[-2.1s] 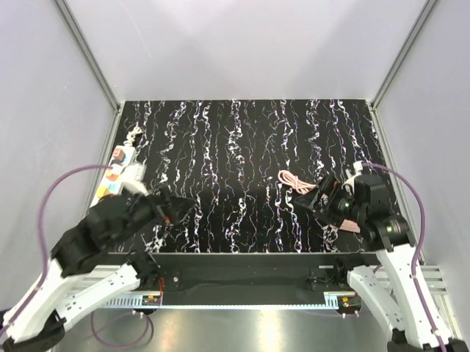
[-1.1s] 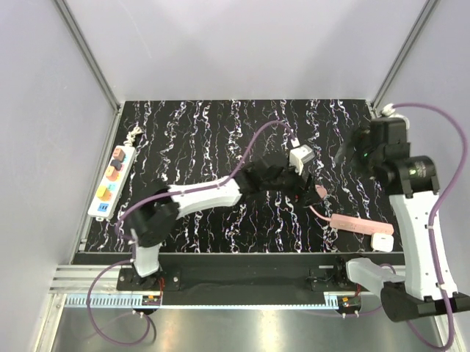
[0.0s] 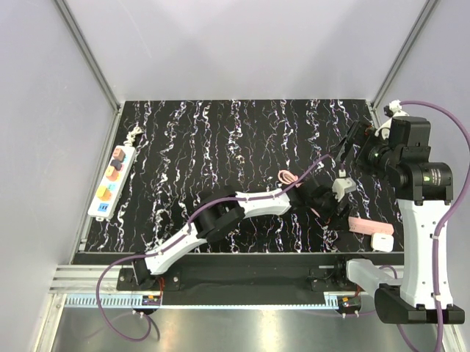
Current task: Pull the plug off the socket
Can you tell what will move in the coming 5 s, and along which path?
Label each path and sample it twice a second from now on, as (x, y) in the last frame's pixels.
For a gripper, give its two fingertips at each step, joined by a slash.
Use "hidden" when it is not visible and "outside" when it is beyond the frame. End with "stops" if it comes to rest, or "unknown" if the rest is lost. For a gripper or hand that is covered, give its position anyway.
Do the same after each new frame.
pink power strip: (361, 225) (349, 216) (307, 197) (286, 196) (281, 194) (275, 193) stops
white square plug: (382, 242) (372, 227) (329, 195) (308, 190) (302, 187) (296, 183) (293, 182) stops
robot's left gripper: (338, 212)/(349, 228) (337, 218)/(340, 222) (291, 204)/(296, 206) (270, 210)/(275, 212) (261, 208)/(266, 208) (261, 209)/(265, 209) (262, 210)/(267, 211) stops
robot's right gripper: (331, 151)/(357, 162) (330, 153)/(356, 165) (317, 164)/(340, 176) (304, 176)/(322, 191) (301, 180)/(315, 196) (298, 181)/(308, 196) (295, 180)/(300, 193) (293, 179)/(296, 190) (293, 179)/(295, 188) (292, 178)/(293, 185) (291, 179)/(292, 182)

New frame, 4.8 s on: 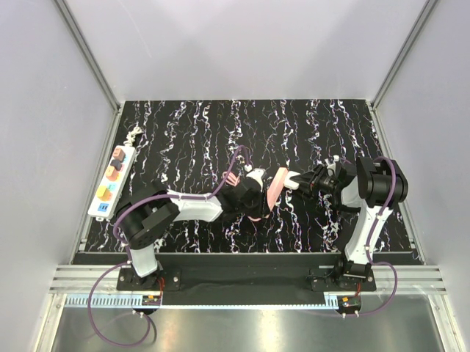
pink power strip: (275, 191) (275, 191) (275, 191) (275, 191) (275, 192) (275, 193) (269, 190) (259, 183) (266, 192) (268, 195) (270, 198)
white square plug: (293, 180) (293, 180) (293, 180) (294, 181) (294, 182) (294, 183) (297, 185) (302, 183) (308, 170) (312, 148) (314, 142)
robot's left gripper: (263, 210)/(268, 212) (263, 210)/(268, 212) (262, 210)/(268, 212) (263, 211)/(269, 212) (263, 211)/(268, 212) (261, 212)/(267, 213) (255, 207)/(261, 207) (253, 203)/(259, 204) (256, 214)/(262, 215) (256, 217)/(262, 218) (257, 220)/(263, 221)
robot's right gripper: (291, 179)/(292, 182) (292, 179)/(292, 182) (292, 180)/(292, 182) (292, 180)/(293, 183) (293, 180)/(294, 183) (293, 182)/(294, 184) (297, 183)/(298, 186) (300, 185)/(301, 188) (308, 167)/(310, 169) (312, 142)/(313, 145) (313, 140)/(315, 143)

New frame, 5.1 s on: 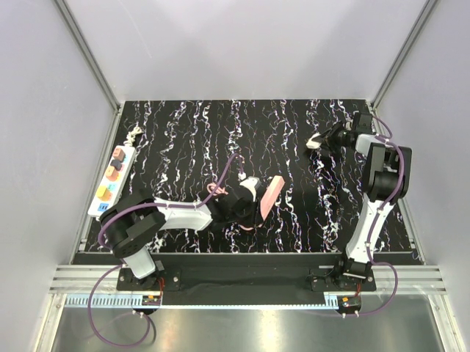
pink power strip: (270, 199) (270, 199) (275, 201) (284, 204) (288, 208) (283, 211) (283, 212) (304, 206) (341, 205) (346, 193) (344, 187)
robot's left gripper: (257, 220)/(263, 222) (257, 221)/(262, 223) (258, 223)/(264, 224) (271, 225)/(276, 226) (261, 222)/(277, 228) (252, 207)/(269, 215) (226, 202)/(245, 210) (216, 206)/(235, 213) (204, 208)/(224, 216) (195, 208)/(217, 214) (175, 199)/(199, 196)
robot's right gripper: (314, 140)/(316, 143) (316, 134)/(323, 143) (319, 147)/(333, 162) (297, 184)/(314, 197) (286, 195)/(302, 208) (279, 200)/(294, 213) (280, 205)/(288, 212) (305, 198)/(311, 204) (343, 198)/(348, 204) (349, 183)/(355, 188) (332, 167)/(353, 179)

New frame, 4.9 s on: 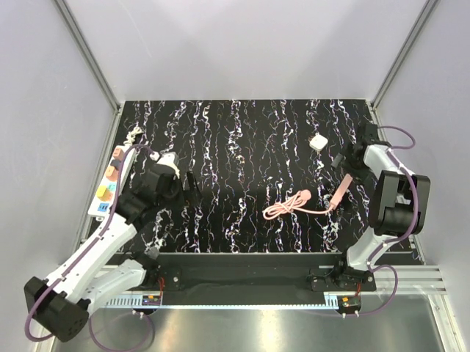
white power strip with coloured sockets: (112, 182) (112, 182) (112, 182) (112, 182) (112, 182) (115, 182) (134, 181) (162, 183) (206, 192) (218, 197) (218, 197)
yellow plug: (103, 193) (103, 193) (103, 193) hidden hidden hidden hidden (151, 192) (194, 201) (208, 207) (208, 207)
robot's left gripper: (177, 199)/(202, 196) (145, 183)/(170, 175) (116, 163)/(141, 158) (101, 164)/(125, 161) (105, 172)/(129, 171) (107, 173)/(128, 171) (121, 169)/(142, 168) (161, 173)/(182, 174) (204, 180)/(224, 183) (213, 185)/(235, 188) (196, 180)/(218, 182)
robot's right gripper: (335, 170)/(355, 182) (290, 164)/(313, 170) (262, 195)/(283, 196) (258, 199)/(277, 198) (256, 199)/(274, 198) (256, 199)/(274, 198) (257, 198)/(275, 197) (260, 195)/(280, 195) (263, 188)/(284, 190) (265, 185)/(287, 188) (261, 184)/(283, 188)

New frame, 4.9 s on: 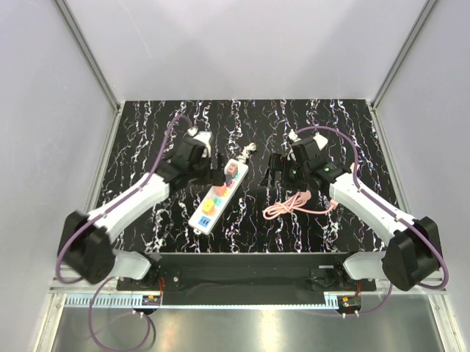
yellow plug: (208, 207) (208, 207) (208, 207) (208, 207) (208, 207) (208, 207) (208, 207) (208, 207) (208, 206) (206, 202) (201, 194)
robot's left gripper: (201, 176)/(225, 179) (195, 204)/(196, 204) (197, 213)/(197, 213) (199, 217)/(199, 217) (199, 218)/(199, 218) (199, 218)/(199, 218) (199, 218)/(199, 218) (198, 219)/(198, 219) (199, 218)/(199, 218) (200, 216)/(200, 216) (201, 215)/(201, 215)
robot's right gripper: (262, 184)/(283, 188) (251, 174)/(273, 179) (212, 180)/(234, 189) (204, 195)/(227, 205) (198, 199)/(222, 208) (200, 203)/(219, 210) (203, 206)/(218, 212) (203, 206)/(215, 210) (205, 207)/(214, 210) (204, 205)/(212, 207) (195, 197)/(203, 199)

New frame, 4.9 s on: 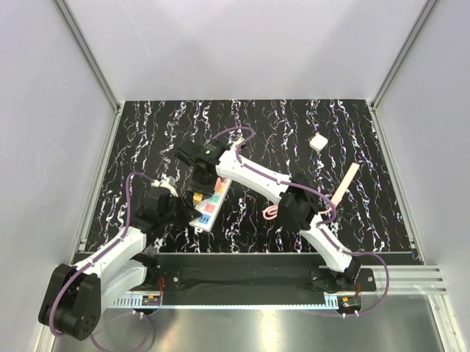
yellow plug: (198, 195) (222, 187) (278, 157) (300, 155) (304, 157) (304, 154) (306, 150) (307, 152) hidden hidden (307, 152)
robot's right gripper: (195, 196)/(203, 199) (220, 186)/(229, 187) (277, 152)/(284, 155) (299, 151)/(304, 155) (301, 155)/(306, 159) (302, 152)/(306, 156) (301, 147)/(308, 154) (312, 149)/(327, 161) (290, 143)/(310, 154) (233, 165)/(256, 171) (219, 165)/(240, 175)

